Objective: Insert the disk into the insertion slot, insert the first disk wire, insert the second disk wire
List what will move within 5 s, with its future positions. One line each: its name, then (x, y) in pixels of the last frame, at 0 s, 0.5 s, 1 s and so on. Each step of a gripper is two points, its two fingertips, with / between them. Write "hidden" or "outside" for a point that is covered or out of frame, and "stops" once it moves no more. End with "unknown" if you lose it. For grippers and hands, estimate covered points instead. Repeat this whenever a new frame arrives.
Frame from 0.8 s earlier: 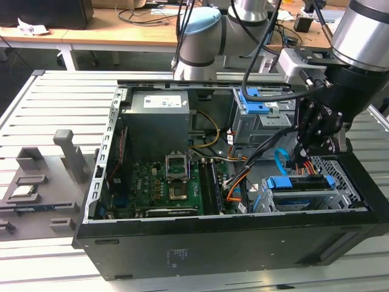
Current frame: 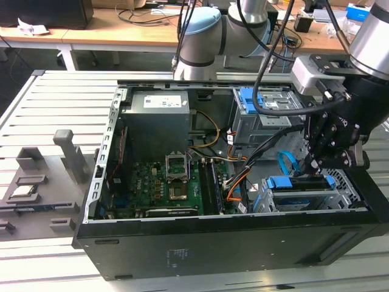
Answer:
black robot gripper: (306, 174)/(305, 170) (307, 175)/(306, 171) (309, 176)/(308, 172) (310, 177)/(309, 173) (312, 178)/(311, 174) (312, 177)/(310, 171) (311, 175)/(308, 167) (310, 173)/(306, 163) (308, 170)/(303, 159) (301, 167)/(297, 155) (291, 167)/(288, 155)

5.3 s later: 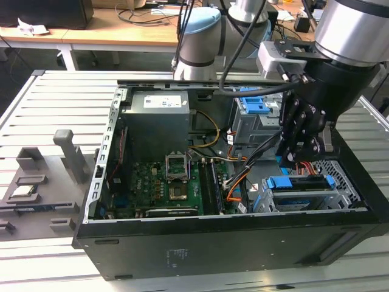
blue SATA data cable: (282, 161) (282, 161) (282, 162) (284, 162) (286, 162) (289, 163) (291, 163) stops
black robot gripper: (284, 167)/(281, 155) (281, 168)/(278, 158) (280, 168)/(279, 161) (283, 169)/(282, 164) (289, 172)/(288, 167) (294, 174)/(293, 170) (300, 177)/(299, 172) (302, 179)/(301, 174) (302, 181)/(301, 175) (302, 181)/(301, 175) (305, 176)/(303, 170)

